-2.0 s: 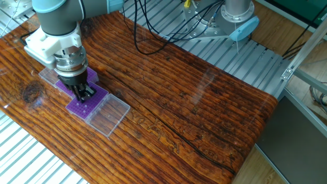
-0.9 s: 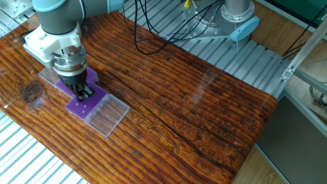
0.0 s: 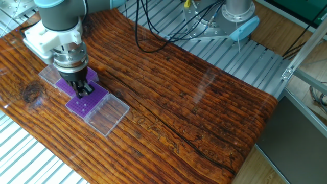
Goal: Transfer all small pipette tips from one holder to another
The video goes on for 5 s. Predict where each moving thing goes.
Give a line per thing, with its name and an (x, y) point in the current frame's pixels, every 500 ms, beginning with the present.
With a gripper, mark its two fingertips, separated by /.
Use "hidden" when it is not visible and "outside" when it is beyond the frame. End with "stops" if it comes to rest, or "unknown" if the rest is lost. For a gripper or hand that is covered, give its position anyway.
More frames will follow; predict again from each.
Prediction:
small clear pipette tip: (80, 99) (79, 96) (78, 92) (75, 86) (72, 79) (73, 78) stops
black robot gripper: (79, 98)/(81, 97) (78, 95)/(80, 94) (76, 91)/(79, 90) (73, 85)/(76, 84) (71, 78)/(73, 77) (72, 77)/(74, 76) (73, 77)/(76, 76) (74, 78)/(76, 77) (74, 79)/(76, 78) stops

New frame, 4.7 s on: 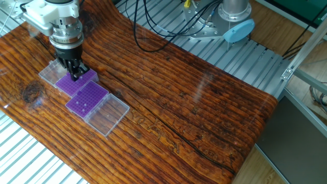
black robot gripper: (74, 81)/(76, 80) (75, 82)/(78, 80) (76, 81)/(79, 79) (77, 80)/(80, 78) (78, 79)/(81, 77) (79, 79)/(82, 78) (80, 81)/(83, 80) (80, 88)/(84, 86) (81, 96)/(84, 94) (80, 103)/(84, 101) (82, 106)/(86, 105)

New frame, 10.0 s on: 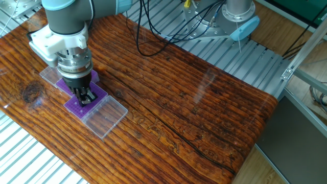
small clear pipette tip: (83, 106) (83, 105) (82, 102) (80, 97) (77, 92) (74, 86) (72, 80) (70, 77) stops
black robot gripper: (82, 107)/(84, 106) (81, 105)/(84, 104) (81, 101)/(83, 100) (78, 96)/(81, 95) (75, 91)/(78, 90) (73, 85)/(75, 84) (70, 79)/(73, 78) (68, 76)/(71, 75) stops

